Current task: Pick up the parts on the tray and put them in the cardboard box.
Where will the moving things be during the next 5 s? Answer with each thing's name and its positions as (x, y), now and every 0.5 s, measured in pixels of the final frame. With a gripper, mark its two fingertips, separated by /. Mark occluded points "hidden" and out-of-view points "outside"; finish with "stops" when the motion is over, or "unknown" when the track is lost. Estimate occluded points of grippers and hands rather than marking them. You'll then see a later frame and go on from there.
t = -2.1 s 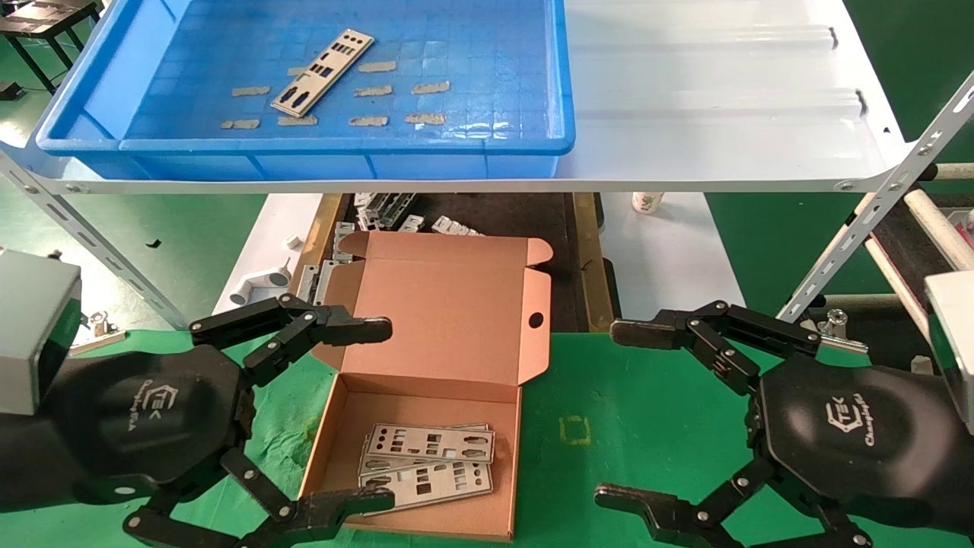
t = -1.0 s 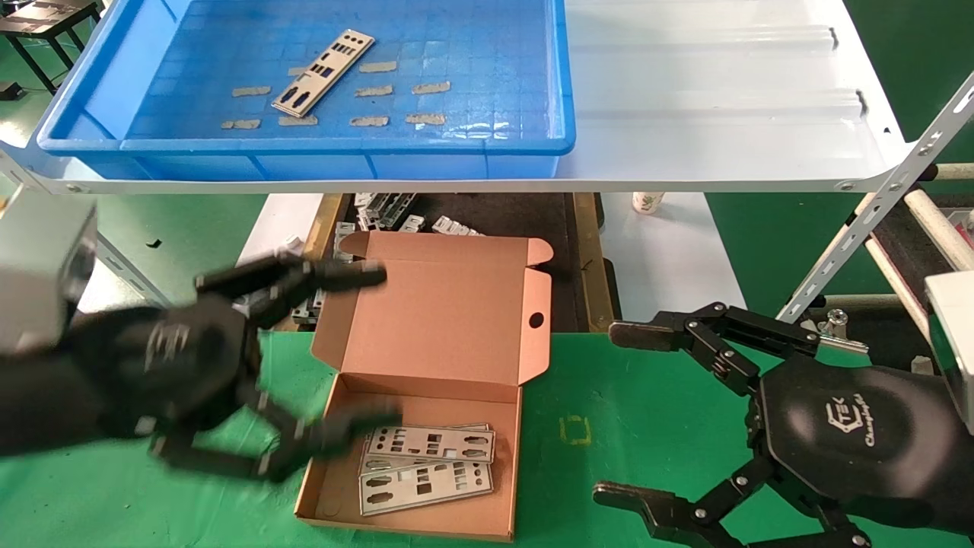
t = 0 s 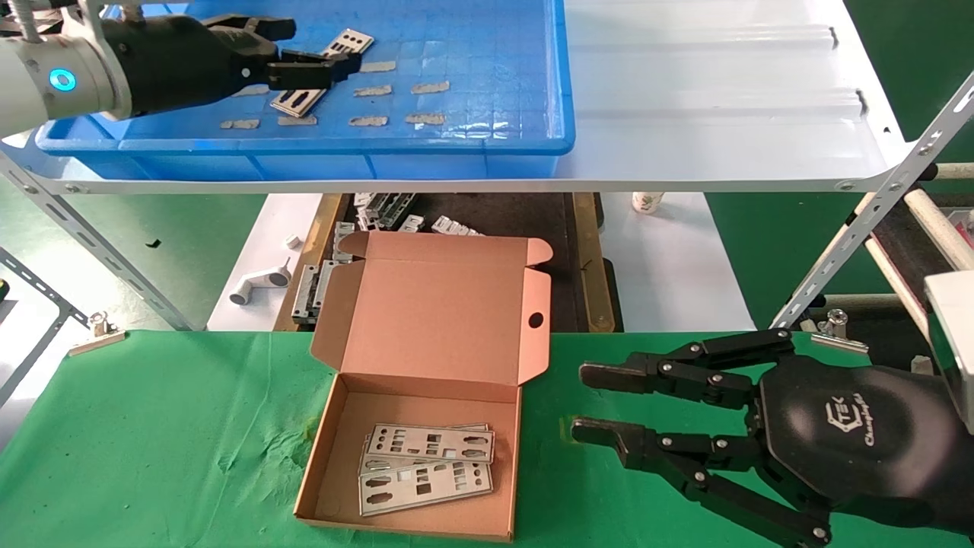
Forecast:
perforated metal plate: (323, 72) (323, 72) (323, 72) (321, 66) (316, 46) (311, 25) (336, 117) (380, 284) (425, 451) (430, 446) (435, 442)
left gripper: (294, 27)/(359, 62) (296, 39)/(359, 71) (298, 51)/(359, 79) (307, 51)/(356, 72) (310, 30)/(351, 47) (312, 8)/(346, 21) (341, 98)/(362, 117) (386, 262)/(391, 294) (431, 426)/(420, 470) (434, 405)/(426, 463) (437, 384)/(433, 456)
right gripper: (581, 374)/(574, 429) (580, 385)/(575, 419) (579, 395)/(577, 409) stops

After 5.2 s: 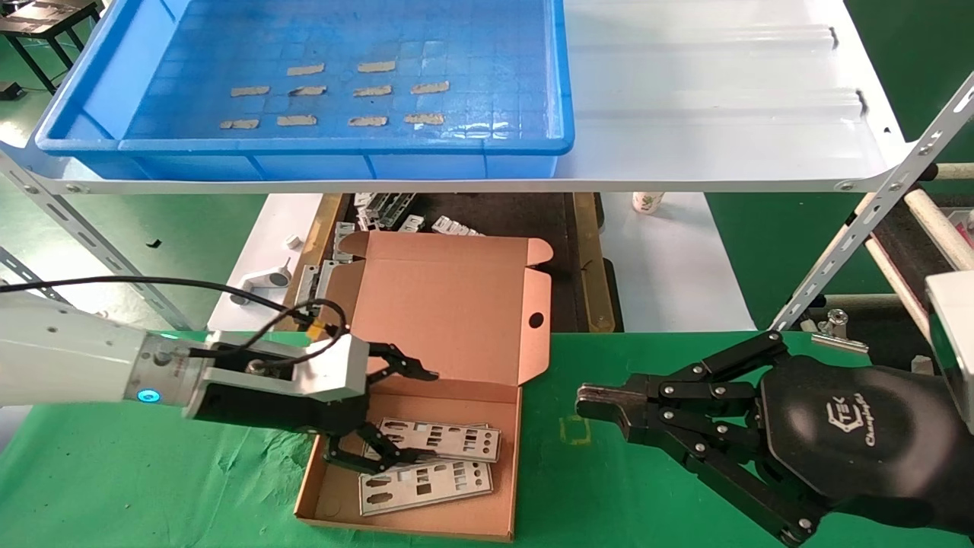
left gripper: (438, 376)/(435, 454) (440, 352)/(444, 446) (435, 329)/(449, 438) (414, 318)/(428, 448) (388, 332)/(390, 505) (388, 330)/(390, 504) stops
right gripper: (578, 397)/(577, 406) (582, 378)/(576, 427) (590, 353)/(577, 457) (607, 335)/(592, 487) (613, 332)/(597, 495) stops

